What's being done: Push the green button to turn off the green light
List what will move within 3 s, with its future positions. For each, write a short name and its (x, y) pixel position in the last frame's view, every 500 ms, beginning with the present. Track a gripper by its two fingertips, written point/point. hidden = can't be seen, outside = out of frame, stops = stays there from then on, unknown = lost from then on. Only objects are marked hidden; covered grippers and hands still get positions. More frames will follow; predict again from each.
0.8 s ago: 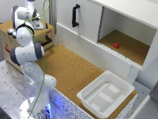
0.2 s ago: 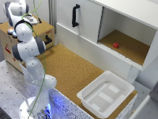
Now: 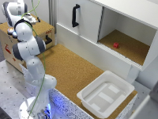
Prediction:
gripper: (26, 29)/(17, 30) (23, 30)/(19, 31) (21, 32)/(21, 32) (22, 33)/(22, 33) (21, 29)/(21, 29) (26, 26)/(17, 28) (34, 26)/(25, 25)

